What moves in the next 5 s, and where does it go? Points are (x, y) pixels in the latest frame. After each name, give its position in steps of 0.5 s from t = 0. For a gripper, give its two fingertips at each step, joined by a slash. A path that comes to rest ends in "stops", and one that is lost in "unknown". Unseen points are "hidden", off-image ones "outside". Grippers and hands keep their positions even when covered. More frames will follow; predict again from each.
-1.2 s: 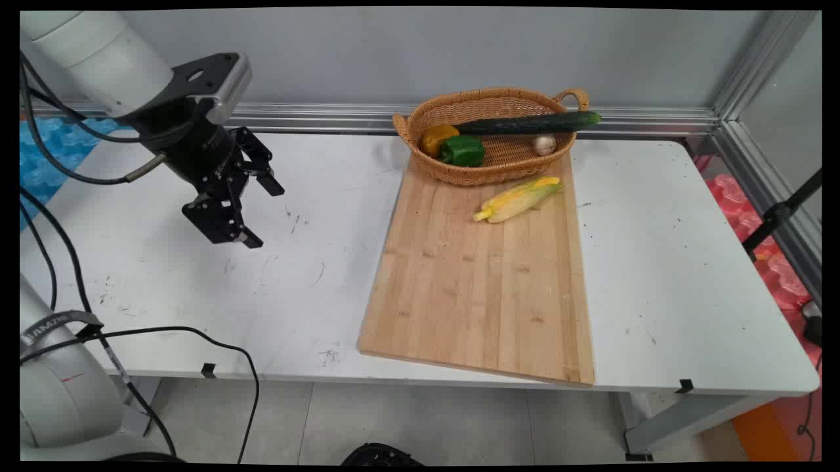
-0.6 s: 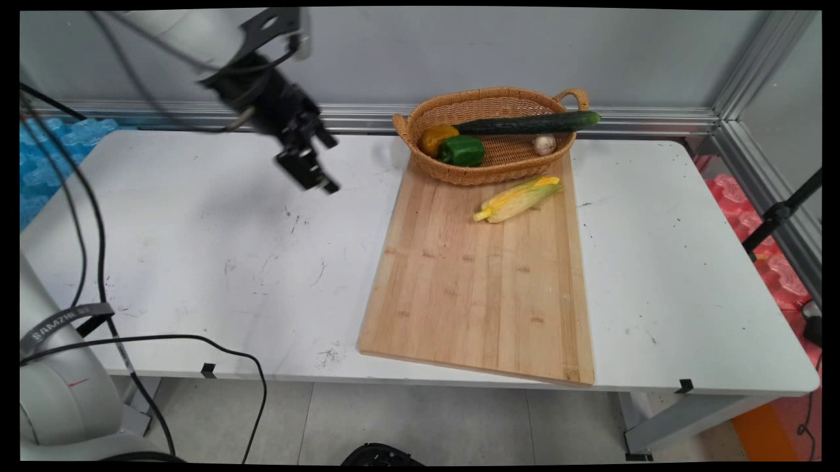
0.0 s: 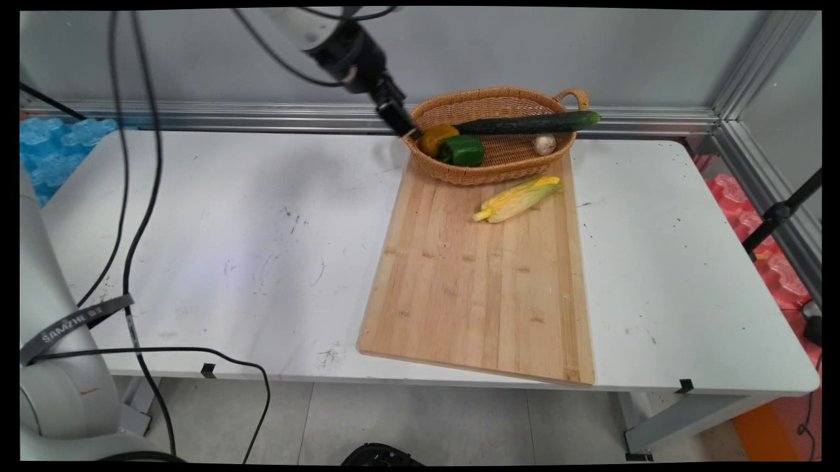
long dark green cucumber: (529, 123) (529, 123) (529, 123) (529, 123) (529, 123) (532, 117) (537, 104) (543, 91) (537, 106) (520, 151) (497, 211)
black two-finger gripper: (417, 136)/(408, 125) (470, 125)/(463, 111) (500, 130)/(494, 113) (508, 135)/(505, 117) (510, 137)/(507, 121) (513, 133)/(511, 117) (519, 120)/(516, 104) (524, 108)/(522, 91) (524, 122)/(527, 106) (510, 166)/(515, 150) (492, 229)/(494, 210)

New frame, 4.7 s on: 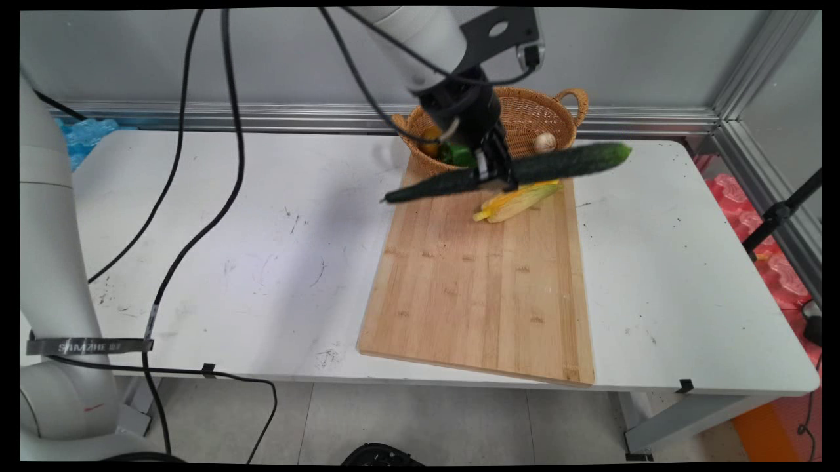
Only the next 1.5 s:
long dark green cucumber: (512, 172) (490, 230) (479, 275) (476, 298)
black two-finger gripper: (501, 187)/(505, 170) (488, 248)/(489, 228) (482, 291)/(479, 271) (483, 315)/(478, 295)

